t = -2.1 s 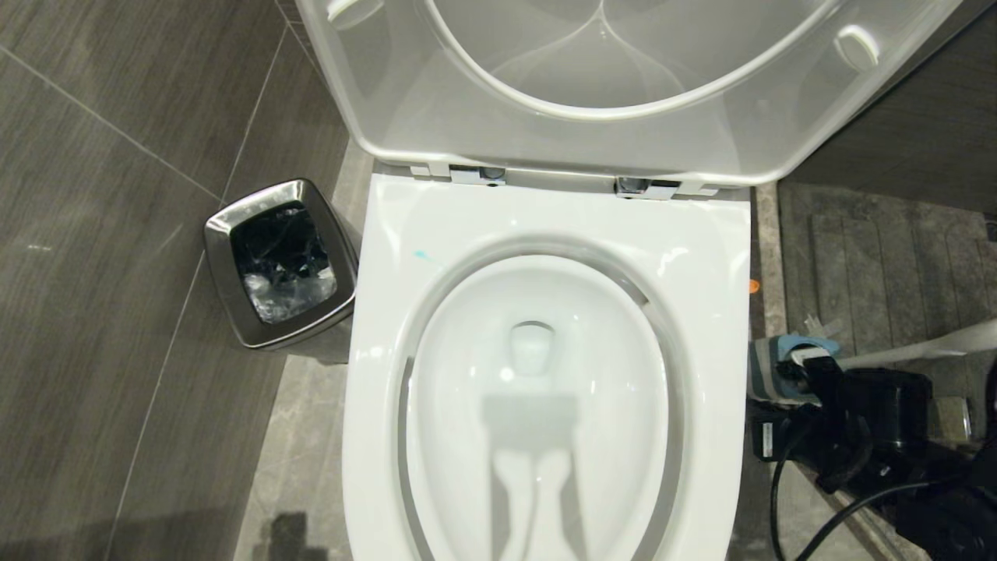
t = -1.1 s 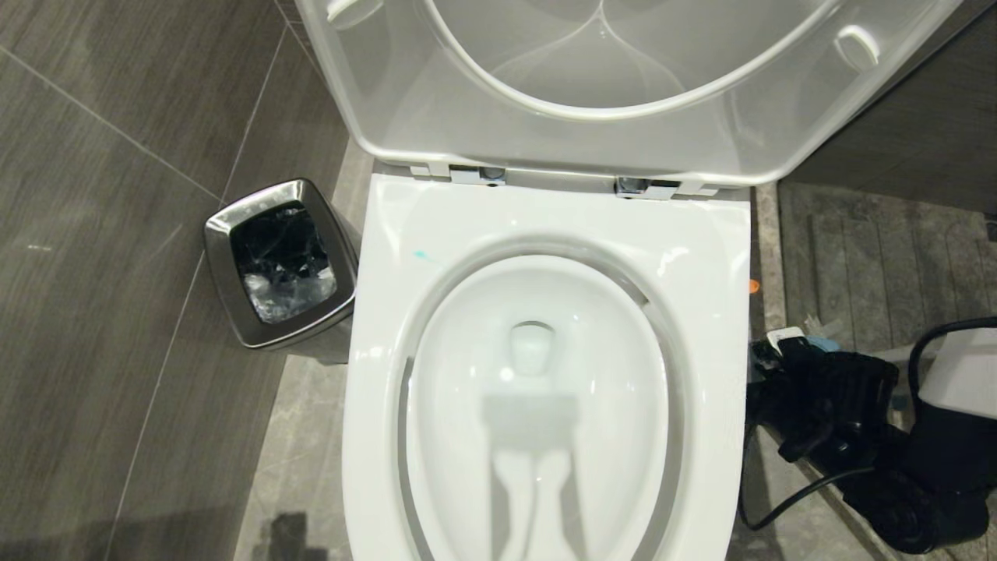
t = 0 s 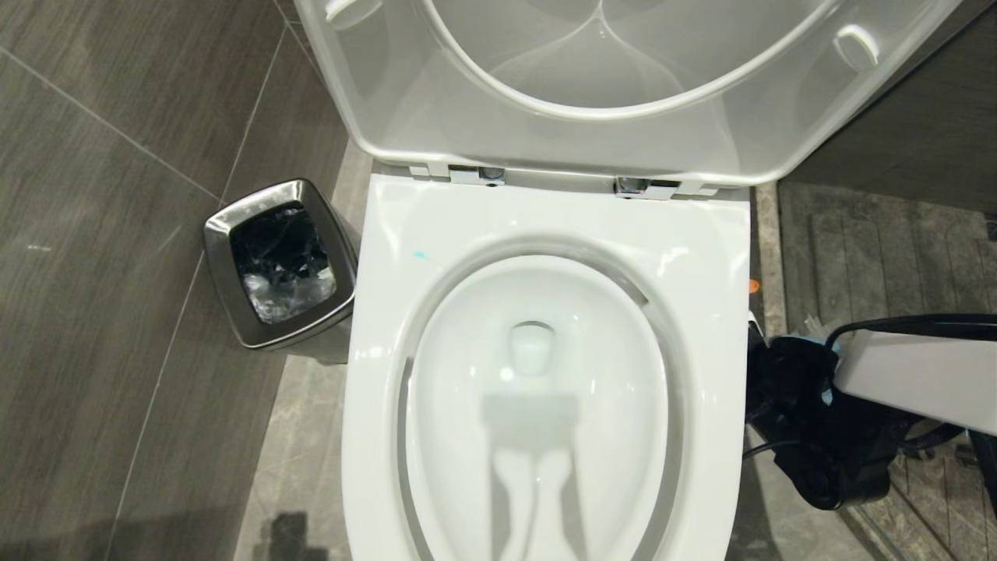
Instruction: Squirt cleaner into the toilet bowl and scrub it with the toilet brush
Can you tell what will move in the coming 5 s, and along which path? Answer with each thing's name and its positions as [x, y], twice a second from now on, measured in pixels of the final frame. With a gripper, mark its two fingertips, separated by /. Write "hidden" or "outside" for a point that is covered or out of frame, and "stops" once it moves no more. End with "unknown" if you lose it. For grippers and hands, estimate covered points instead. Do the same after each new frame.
robot's right gripper: [675, 350]/[731, 338] [672, 339]/[729, 329] [670, 326]/[728, 317] [667, 315]/[724, 306] [664, 314]/[721, 306] [662, 308]/[719, 299] [659, 306]/[716, 298] [659, 301]/[715, 293] [657, 295]/[713, 288] [665, 297]/[705, 292] [673, 291]/[700, 288]

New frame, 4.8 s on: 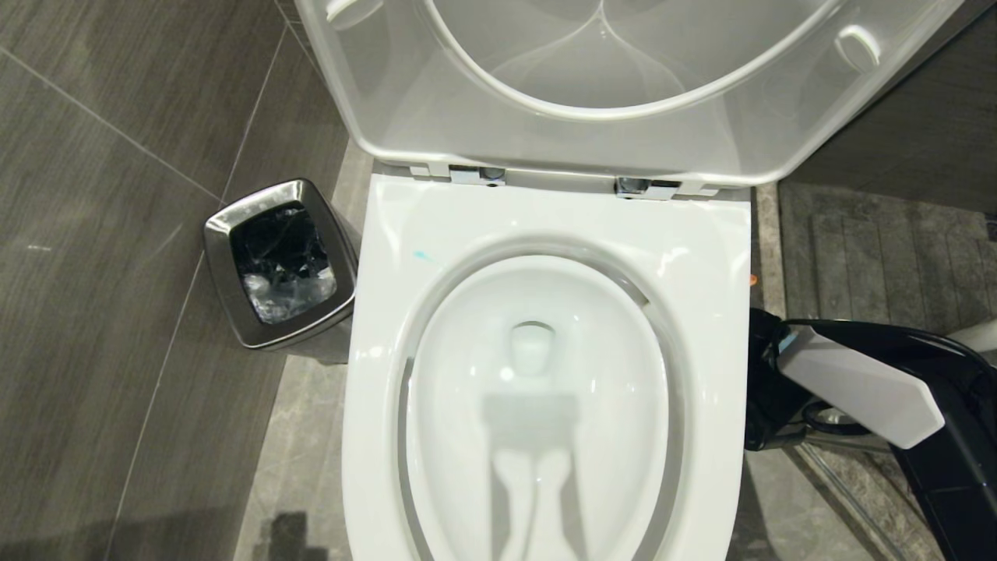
white cleaner bottle with orange cap: [721, 299] [721, 298] [722, 293] [729, 287] [756, 281] [811, 285] [867, 288] [916, 278] [954, 243] [955, 232] [941, 249]
robot's right gripper: [670, 293]/[700, 290] [680, 289]/[708, 287] [684, 285]/[713, 283] [689, 282]/[720, 280] [713, 285]/[748, 282] [755, 291]/[797, 286] [823, 286]/[876, 282] [879, 286]/[940, 280] [979, 218]/outside [995, 203]/outside [937, 253]/outside

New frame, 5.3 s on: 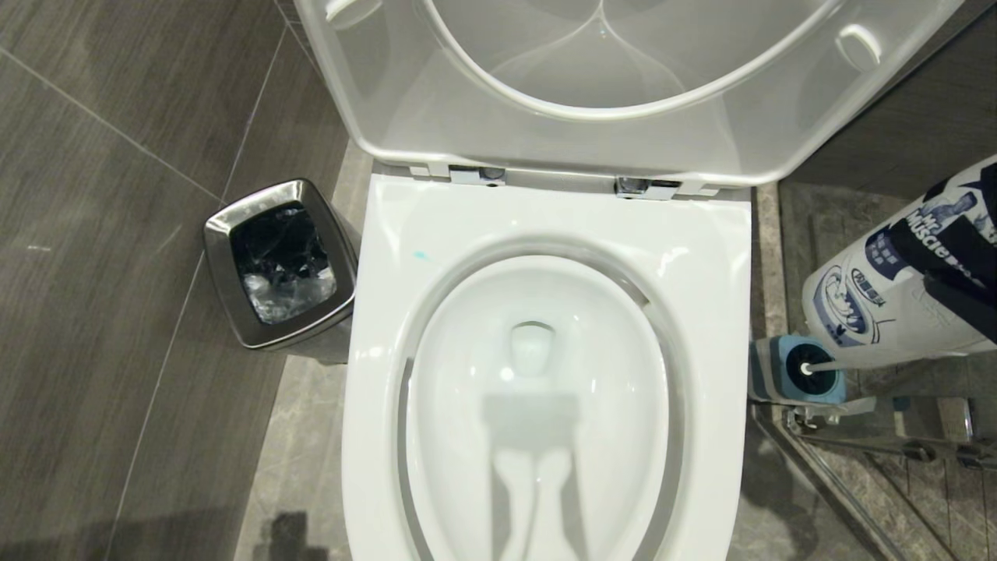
white cleaner bottle with orange cap: [938, 265] [955, 253] [929, 206] [914, 180] [931, 176] [972, 194] [989, 182] [982, 178] [969, 177] [965, 168] [955, 123]
robot's right gripper: [940, 271]/outside [961, 275]/outside [920, 242]/[980, 198] [888, 222]/[938, 166] [899, 208]/[944, 145] outside outside outside [989, 222]/outside [984, 220]/outside [974, 163]/outside

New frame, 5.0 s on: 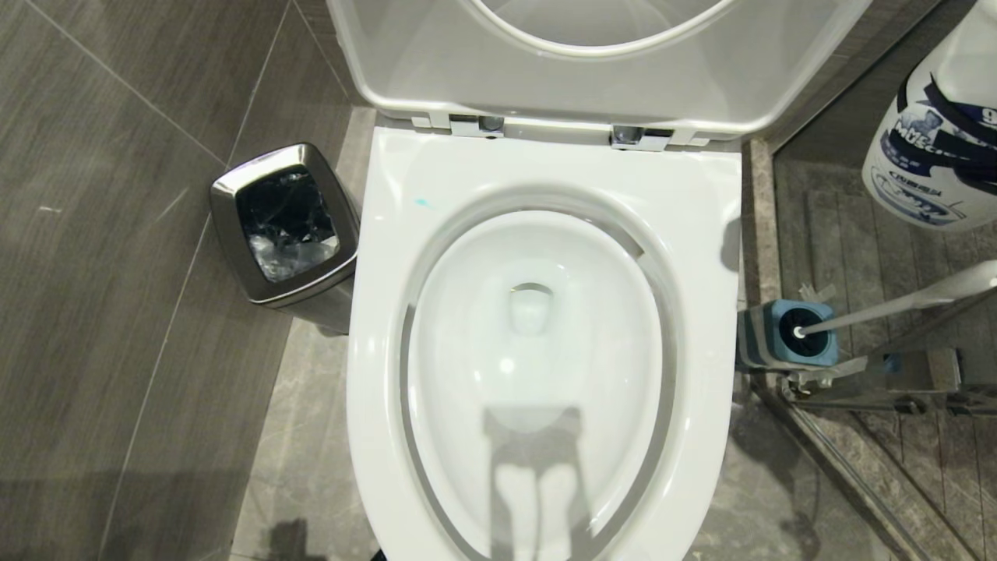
white cleaner bottle with orange cap: [955, 123] [945, 121] [936, 119] [925, 118] [910, 123] [885, 123] [852, 126] [811, 133] [798, 125] [771, 132] [743, 144]
robot's right gripper: [974, 163]/outside [952, 157]/outside [949, 159]/[995, 88] [936, 161]/[981, 90] [910, 169]/[951, 99] [898, 157]/[938, 91] [832, 175]/[851, 108] [816, 175]/[829, 111] [830, 165]/[846, 100] [818, 159]/[831, 97] [805, 162]/[815, 102]

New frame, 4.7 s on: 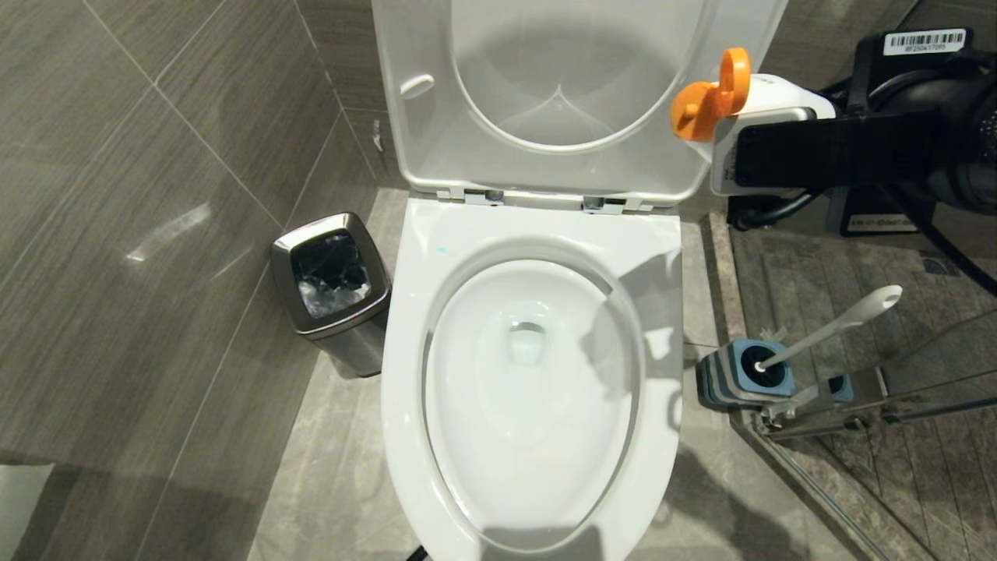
white cleaner bottle with orange cap: [759, 136] [736, 148] [713, 160] [694, 173] [681, 185] [669, 178] [649, 164] [647, 148] [653, 134] [668, 96] [671, 66]
robot's right gripper: [811, 162]/[822, 101] [801, 157]/[808, 97] [787, 157]/[780, 100] [780, 161]/[765, 107] [772, 169]/[750, 120] [768, 166]/[745, 118] [740, 152]/[720, 102] [718, 152]/[698, 103] [744, 126]/[731, 69] [757, 107]/[759, 42] [744, 100]/[765, 32]

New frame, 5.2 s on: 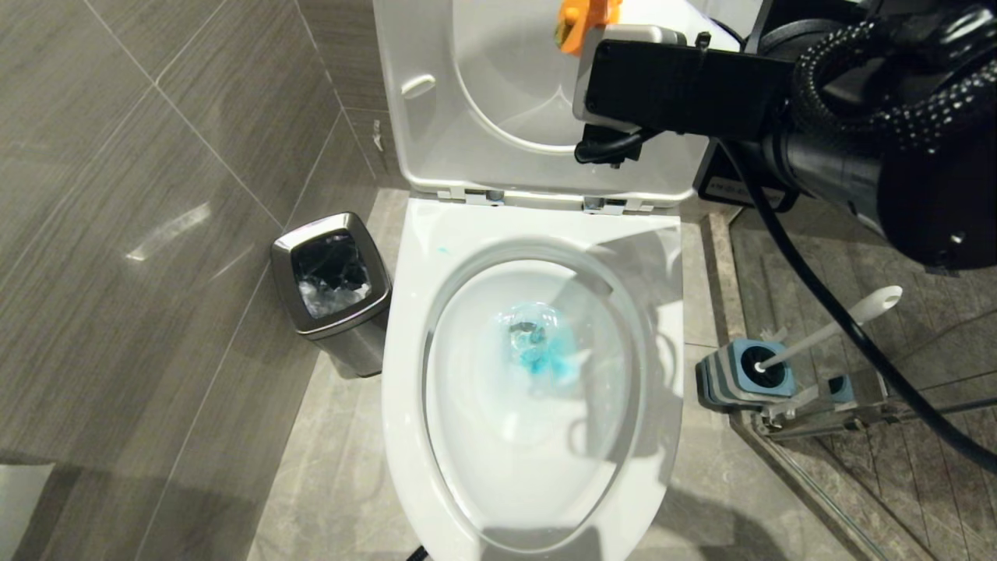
white cleaner bottle with orange cap: [668, 58] [698, 65] [727, 82] [752, 101] [836, 149] [885, 182] [869, 245] [819, 255] [765, 256] [718, 259] [704, 266]
robot's right gripper: [729, 113]/[757, 47] [742, 112]/[784, 46] [730, 139]/[786, 87] [724, 138]/[788, 102] [803, 172]/[874, 143] [872, 212]/[942, 189] [853, 258]/[907, 251] [775, 286]/[814, 281] [721, 271]/[751, 266] [696, 262]/[722, 259] [683, 273]/[707, 270]

